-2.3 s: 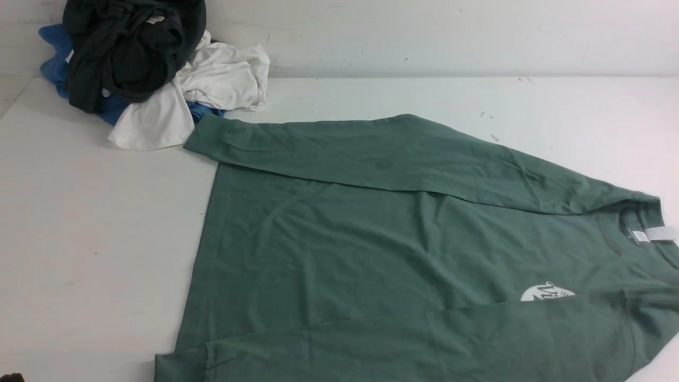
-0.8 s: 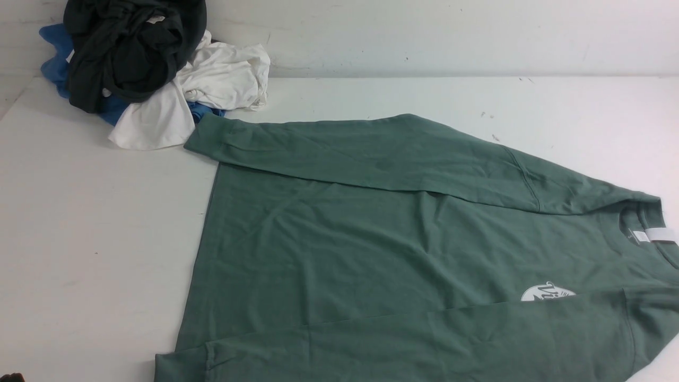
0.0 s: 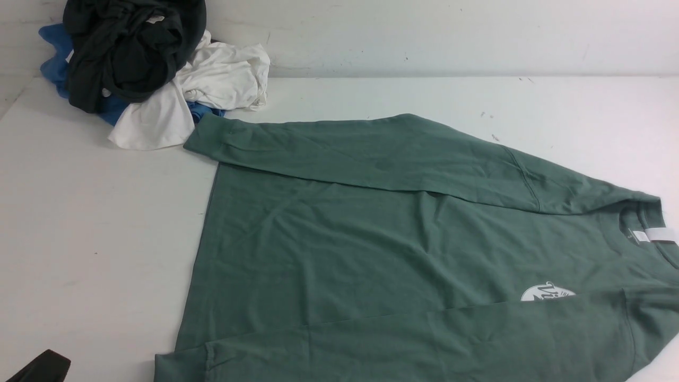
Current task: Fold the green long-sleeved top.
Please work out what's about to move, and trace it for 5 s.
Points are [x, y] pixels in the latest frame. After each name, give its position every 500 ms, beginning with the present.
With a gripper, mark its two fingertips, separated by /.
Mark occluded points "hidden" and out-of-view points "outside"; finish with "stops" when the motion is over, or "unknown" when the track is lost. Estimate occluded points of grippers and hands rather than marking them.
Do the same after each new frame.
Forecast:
robot's left gripper: [57, 363]/[57, 363] [56, 357]/[56, 357] [19, 284]/[19, 284] [71, 331]/[74, 332] [143, 347]/[180, 360] [170, 364]/[182, 368] [172, 343]/[174, 344] [226, 224]/[228, 225] [250, 124]/[252, 125] [231, 211]/[232, 212] [212, 189]/[240, 199]
robot's right gripper: outside outside outside [643, 306]/[643, 306] [624, 317]/[624, 317] [628, 312]/[628, 312] [628, 312]/[628, 312] [656, 299]/[656, 299] [638, 294]/[638, 294] [632, 287]/[632, 287] [631, 283]/[631, 283]

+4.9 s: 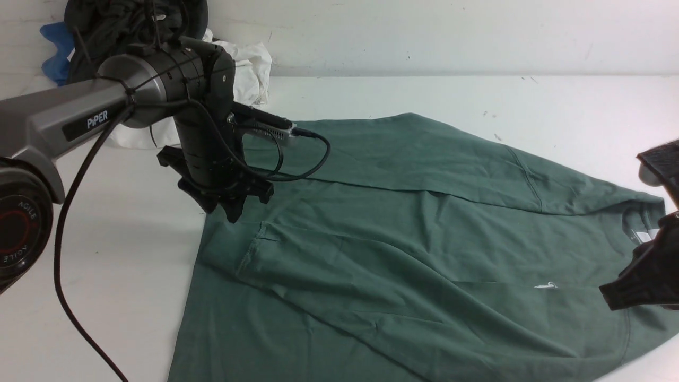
robot's left gripper: [217, 212]/[236, 219] [210, 163]/[244, 164] [223, 148]/[255, 143] [230, 151]/[238, 151] [229, 124]/[230, 124] [263, 118]/[264, 118] [221, 212]/[222, 212] [209, 284]/[218, 288] [178, 255]/[221, 282] outside outside
robot's right gripper: [631, 283]/[631, 283] [632, 274]/[632, 274] [637, 277]/[637, 277] [637, 277]/[637, 277] [634, 268]/[634, 268] [631, 255]/[631, 255] [630, 254]/[630, 254] [625, 248]/[625, 248] [625, 241]/[625, 241] [599, 287]/[603, 285] [564, 335]/[588, 315]

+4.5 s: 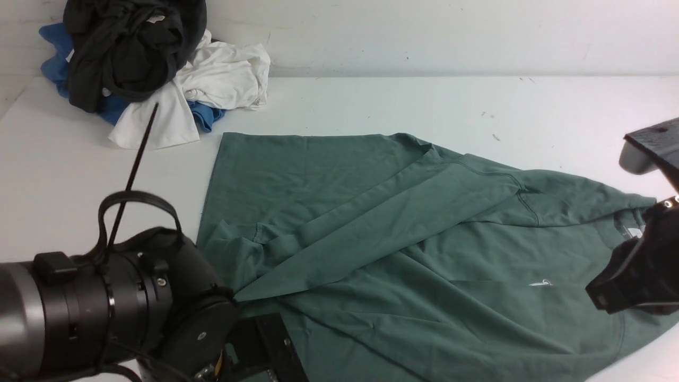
green long-sleeved top: [410, 270] [410, 270] [407, 272] [404, 275] [393, 258] [381, 236] [378, 197] [378, 168] [392, 179] [408, 185] [410, 184]
robot's left gripper: outside outside outside outside outside [143, 320]/[144, 321] [149, 132]/[150, 134] [181, 72]/[183, 73] [213, 123]/[214, 124] [198, 122]/[221, 136] [213, 90]/[243, 102]
robot's right gripper: [598, 291]/[602, 288] [564, 336]/[588, 316] [583, 335]/[609, 310] outside/[623, 377] outside/[585, 365] [595, 278]/[597, 276] [569, 147]/[570, 145] [532, 109]/[533, 108] [517, 141]/[519, 140] [513, 137]/[524, 129] [554, 83]/[591, 71]

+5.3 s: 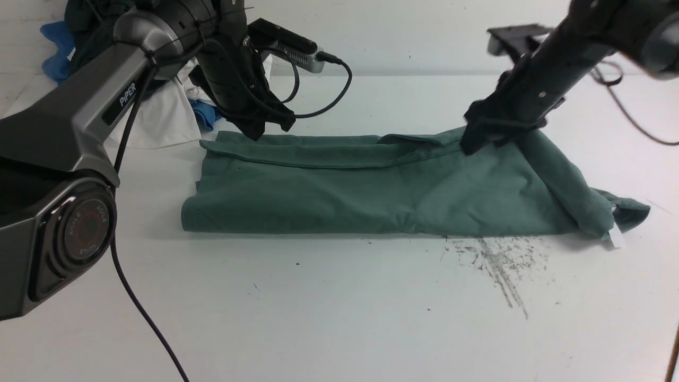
green long-sleeved top: [407, 186] [407, 185] [406, 184] [405, 184] [406, 184] [407, 184] [407, 184] [430, 186] [472, 192] [463, 189] [443, 202]
robot's left gripper: [258, 134]/[260, 135] [255, 137]/[255, 137] [257, 154]/[257, 154] [271, 157]/[271, 157] [272, 158]/[272, 158] [272, 158]/[272, 158] [272, 158]/[272, 158] [272, 158]/[272, 158] [242, 113]/[242, 113] [208, 61]/[208, 61] [206, 57]/[206, 57]
robot's right gripper: [463, 149]/[488, 142] [447, 143]/[473, 140] [525, 124]/[554, 127] [506, 219]/[533, 211] [595, 218]/[628, 209] [626, 155]/[661, 158] [619, 206]/[652, 214] [604, 209]/[634, 218] outside [466, 70]/[471, 69] [344, 177]/[350, 176]

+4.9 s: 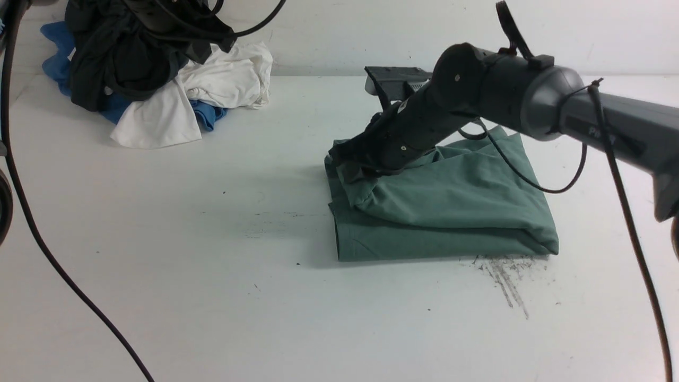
green long-sleeved top: [443, 202] [439, 202] [439, 202] [432, 200] stops
robot's left gripper: [206, 57]/[206, 57] [238, 75]/[238, 75] [370, 196]/[370, 196] [339, 198]/[339, 198] outside outside outside outside outside outside outside
robot's right gripper: [346, 174]/[351, 173] [373, 97]/[405, 88] [517, 162]/[518, 162] [501, 214]/[502, 214] [585, 20]/[585, 20] outside outside outside outside outside outside

